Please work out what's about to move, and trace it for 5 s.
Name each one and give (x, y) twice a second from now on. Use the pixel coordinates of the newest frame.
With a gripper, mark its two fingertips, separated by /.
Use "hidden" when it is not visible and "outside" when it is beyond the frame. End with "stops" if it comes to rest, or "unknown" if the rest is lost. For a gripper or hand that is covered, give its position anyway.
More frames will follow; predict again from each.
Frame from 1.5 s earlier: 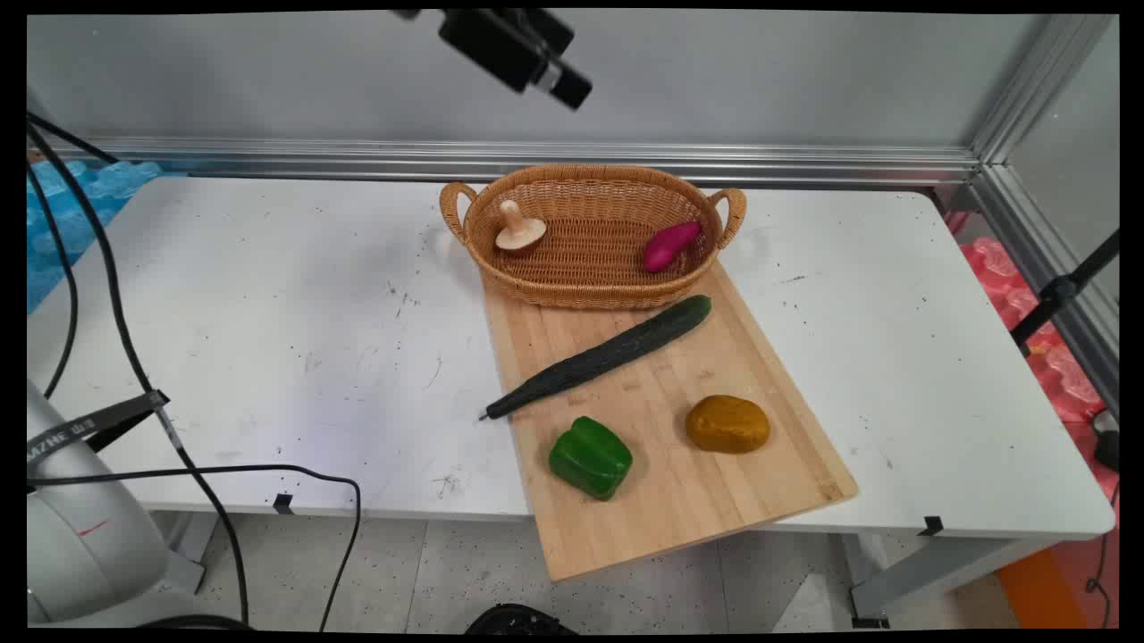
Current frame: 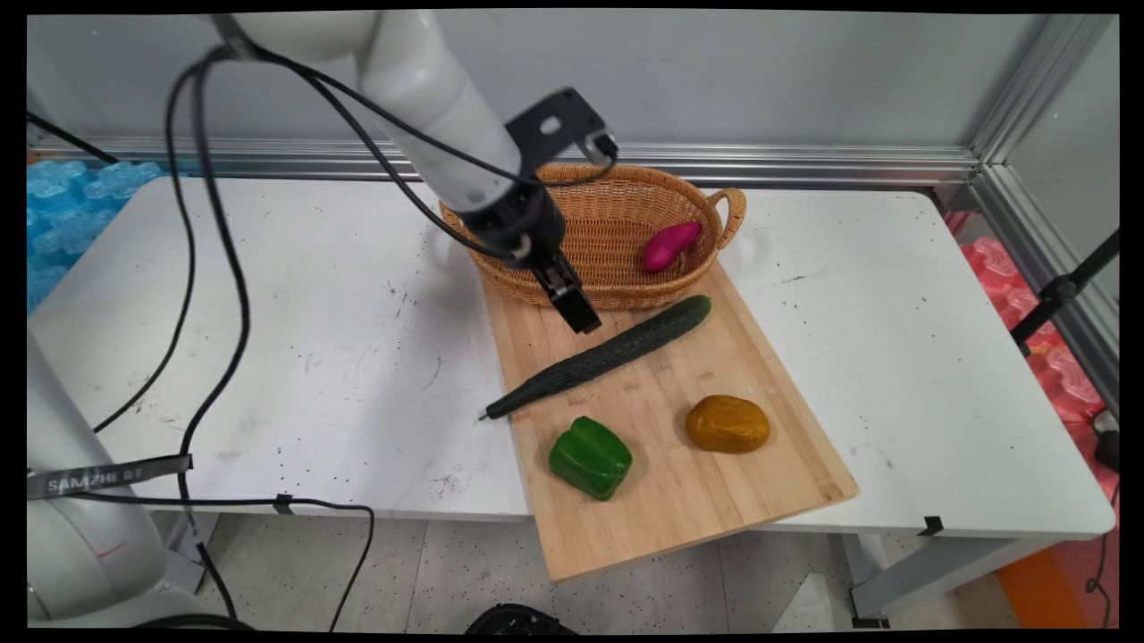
dark green cucumber: (606, 355) (606, 355) (606, 355) (605, 354) (601, 350) (600, 308) (599, 265) (611, 215) (630, 160) (648, 142) (665, 150)
robot gripper: (590, 330)/(577, 295) (605, 359)/(588, 325) (616, 373)/(598, 339) (618, 371)/(602, 341) (610, 357)/(601, 341) (605, 317)/(596, 299) (601, 277)/(592, 258) (609, 228)/(601, 209) (626, 174)/(618, 155) (637, 157)/(632, 138) (645, 164)/(642, 145)

